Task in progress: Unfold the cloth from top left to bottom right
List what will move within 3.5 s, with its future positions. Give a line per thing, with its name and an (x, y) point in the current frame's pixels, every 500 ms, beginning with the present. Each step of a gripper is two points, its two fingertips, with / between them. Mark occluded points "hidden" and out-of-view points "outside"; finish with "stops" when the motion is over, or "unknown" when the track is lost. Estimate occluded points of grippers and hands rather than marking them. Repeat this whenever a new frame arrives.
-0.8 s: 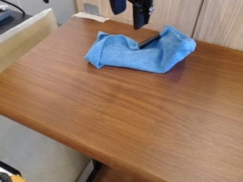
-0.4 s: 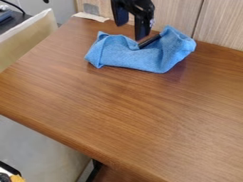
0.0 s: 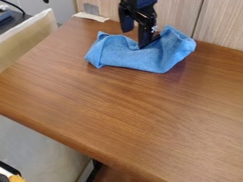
blue cloth: (142, 51) (142, 51) (142, 51) (142, 50) (142, 52) (141, 57) (140, 62) (140, 67)
black stick: (149, 41) (149, 41) (149, 40) (148, 39) (147, 45) (142, 63) (137, 81) (134, 95)
black robot gripper: (126, 32)/(142, 47) (136, 35)/(151, 48) (139, 40)/(148, 47) (140, 43)/(144, 46) (138, 49)/(142, 51) (134, 68)/(138, 70) (130, 86)/(133, 88) (126, 101)/(130, 103)

